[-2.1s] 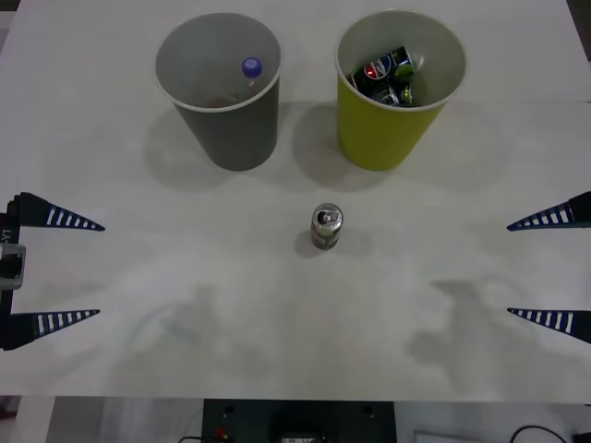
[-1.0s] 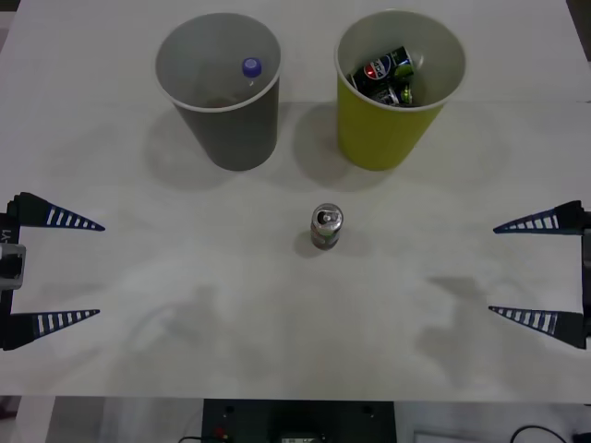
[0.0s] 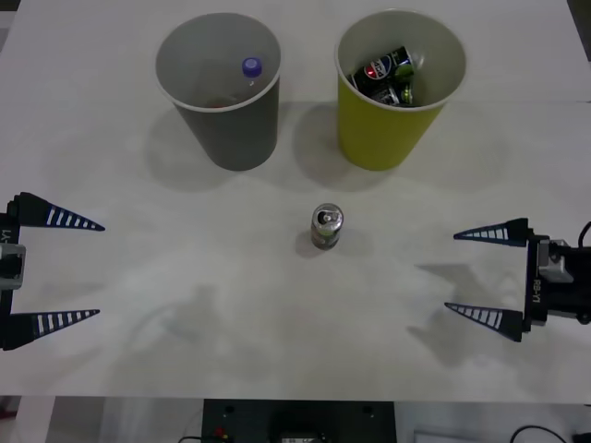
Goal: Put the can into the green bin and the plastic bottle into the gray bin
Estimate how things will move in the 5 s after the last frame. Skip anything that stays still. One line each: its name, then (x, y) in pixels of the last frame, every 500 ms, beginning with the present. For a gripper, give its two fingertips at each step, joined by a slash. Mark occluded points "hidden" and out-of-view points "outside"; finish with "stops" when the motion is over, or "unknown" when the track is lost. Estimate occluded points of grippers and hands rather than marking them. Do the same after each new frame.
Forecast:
black Pepsi can: (326, 226) (326, 226) (326, 226) (326, 226) (326, 226) (326, 226) (326, 226) (327, 227) (327, 229) (339, 226) (358, 221)
robot's right gripper: (450, 302)/(457, 240) (416, 296)/(428, 240) (386, 289)/(400, 236) (353, 276)/(373, 228) (330, 265)/(353, 219) (312, 253)/(338, 209) (301, 246)/(329, 203) (309, 233)/(320, 215) (311, 228)/(313, 224) (324, 225)/(326, 221) (350, 227)/(351, 223)

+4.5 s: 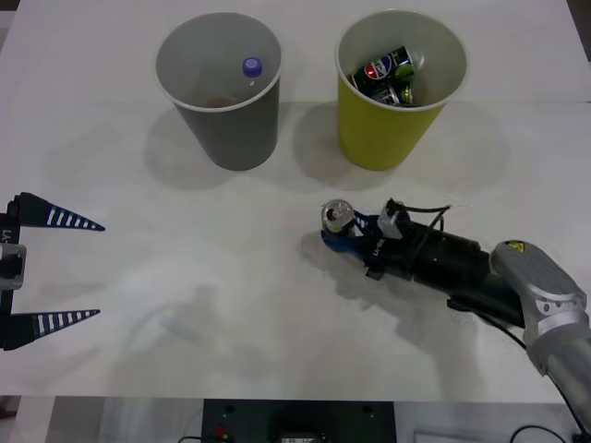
black Pepsi can: (338, 226) (357, 222) (376, 217) (401, 198) (436, 150) (472, 101) (463, 66) (432, 38) (405, 44) (381, 80) (377, 88)
robot's right gripper: (322, 225)/(324, 221) (349, 227)/(351, 223) (356, 221)/(359, 218) (385, 210)/(388, 207) (433, 171)/(437, 168) (465, 114)/(469, 111) (447, 60)/(451, 58) (409, 36)/(413, 34) (399, 39)/(420, 24) (399, 53)/(441, 15) (425, 78)/(462, 32)

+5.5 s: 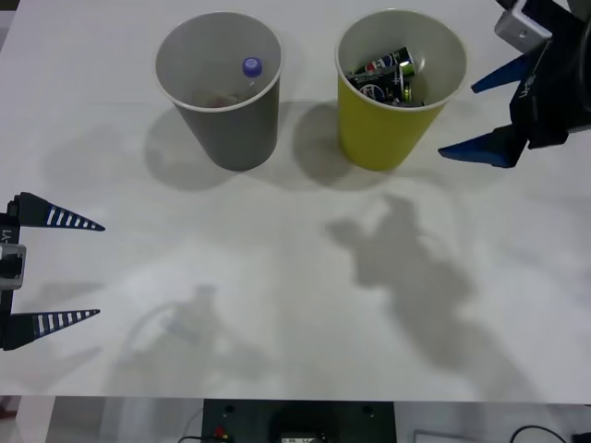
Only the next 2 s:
robot's right gripper: (445, 145)/(475, 88) (464, 206)/(480, 139) (484, 238)/(489, 167) (506, 258)/(506, 186) (522, 267)/(521, 195)

